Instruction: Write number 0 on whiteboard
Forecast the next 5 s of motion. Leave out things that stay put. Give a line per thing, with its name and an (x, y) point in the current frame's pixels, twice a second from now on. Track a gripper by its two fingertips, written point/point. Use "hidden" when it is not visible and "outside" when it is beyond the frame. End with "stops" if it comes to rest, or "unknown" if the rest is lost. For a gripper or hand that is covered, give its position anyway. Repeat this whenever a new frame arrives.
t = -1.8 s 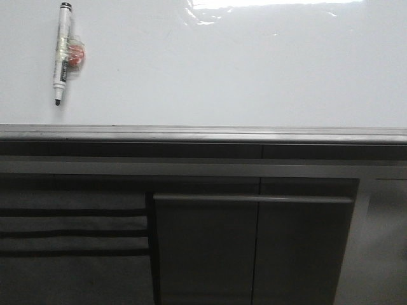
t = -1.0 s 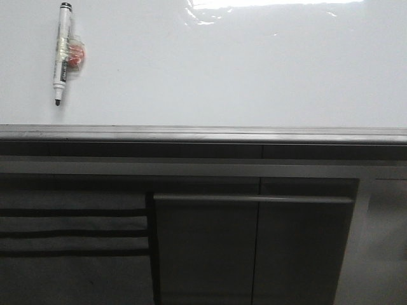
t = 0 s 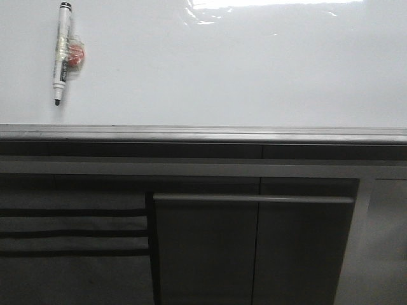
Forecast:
white marker with taped red magnet: (65, 53) (65, 53) (65, 53) (66, 54) (78, 59) (134, 80) (171, 77) (181, 69) (182, 70) (186, 61) (213, 35)
robot's left gripper: outside outside outside/(27, 50) (48, 70)/(73, 71) (51, 82)/(58, 83) (75, 105)/(77, 110) (139, 98)/(138, 104) (141, 90)/(140, 96) (140, 91)/(139, 97) (145, 85)/(144, 92) outside
robot's right gripper: outside outside outside outside outside (403, 12)/outside (232, 18)/(233, 9) (210, 20)/(212, 14) (212, 23)/(213, 18) (213, 22)/(213, 18) outside

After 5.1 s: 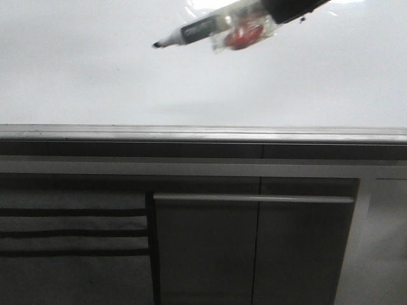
white marker with taped red magnet: (235, 20) (280, 42) (267, 41) (252, 52) (247, 61) (246, 45) (228, 15) (193, 19) (153, 23) (110, 28) (76, 34)
robot's left gripper: outside outside outside outside outside outside (22, 28)/(26, 42) (154, 45)/(162, 59) (149, 58)/(153, 69) (116, 40)/(121, 43) (69, 69)/(76, 70)
robot's right gripper: outside (303, 15)/(311, 21) (284, 13)/(291, 17) (273, 26)/(281, 29) (251, 74)/(258, 77) (257, 21)/(263, 24) outside outside outside outside outside

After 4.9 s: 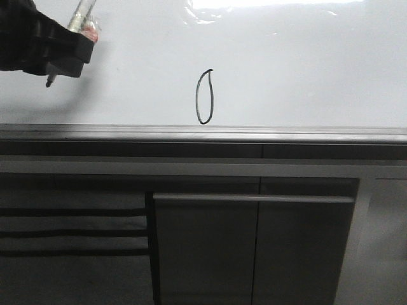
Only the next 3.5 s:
white marker with taped red magnet: (76, 31) (76, 45) (76, 57) stops
robot's left gripper: (70, 62)/(77, 63) (64, 73)/(78, 74) (63, 62)/(80, 65) outside outside outside stops

